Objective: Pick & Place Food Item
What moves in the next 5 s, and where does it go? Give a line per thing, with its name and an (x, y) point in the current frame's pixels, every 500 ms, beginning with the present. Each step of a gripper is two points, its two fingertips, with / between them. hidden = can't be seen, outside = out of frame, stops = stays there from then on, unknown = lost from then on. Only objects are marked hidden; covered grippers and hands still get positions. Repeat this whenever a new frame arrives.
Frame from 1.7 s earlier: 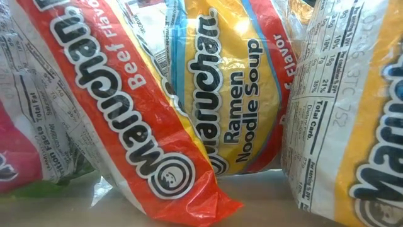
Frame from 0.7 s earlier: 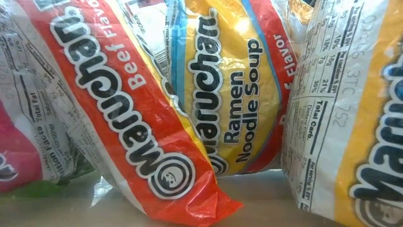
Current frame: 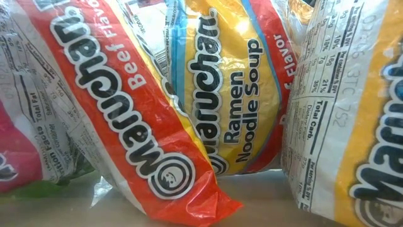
robot's left gripper: (141, 101)/(145, 102) (139, 107)/(143, 108) (140, 112)/(144, 113) (140, 112)/(144, 113) (139, 112)/(145, 112) (140, 105)/(147, 105) (141, 86)/(148, 83) (148, 78)/(152, 75) (153, 76)/(155, 73) (166, 35)/(165, 31) (163, 10)/(160, 4)
robot's right gripper: (255, 92)/(246, 97) (255, 92)/(246, 97) (256, 91)/(246, 97) (256, 91)/(246, 97) (256, 91)/(246, 97) (256, 91)/(246, 97) (256, 91)/(246, 97) (256, 91)/(246, 97) (256, 91)/(246, 97) (263, 95)/(252, 101) (299, 109)/(288, 117)

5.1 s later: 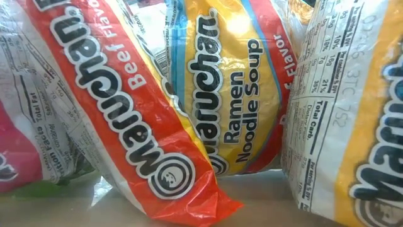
robot's right gripper: (303, 110)/(291, 118) (336, 116)/(327, 123) (335, 123)/(328, 129) (322, 117)/(313, 125) (311, 113)/(303, 122) (310, 121)/(303, 122) (327, 145)/(318, 141) (326, 146)/(317, 143) (322, 145)/(314, 143) stops

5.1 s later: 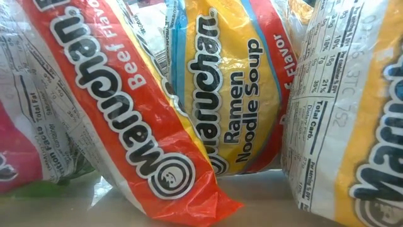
robot's right gripper: (324, 147)/(316, 144) (330, 153)/(321, 150) (327, 153)/(323, 151) (325, 152)/(321, 150) (326, 152)/(322, 151) (329, 156)/(325, 154) (330, 158)/(327, 157) (328, 157)/(328, 157) (323, 140)/(323, 140) (301, 113)/(301, 113) (282, 79)/(282, 79)

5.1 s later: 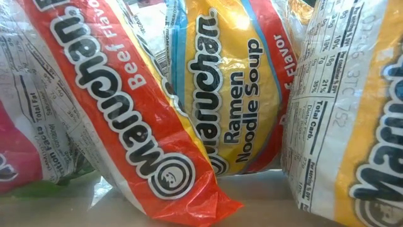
robot's right gripper: (278, 74)/(278, 74) (274, 82)/(274, 82) (285, 96)/(285, 96) (279, 110)/(279, 110) (285, 130)/(285, 130) (288, 128)/(285, 127) (289, 115)/(286, 114) (292, 79)/(291, 80) (305, 56)/(304, 59) (344, 40)/(341, 45) outside

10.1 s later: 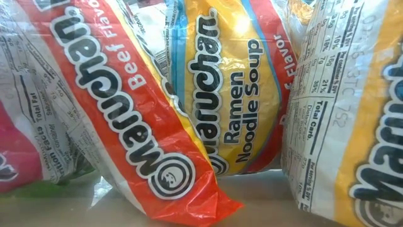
robot's right gripper: outside outside outside outside outside outside outside outside (349, 81)/(348, 81) (320, 90)/(319, 90) (295, 93)/(294, 93)

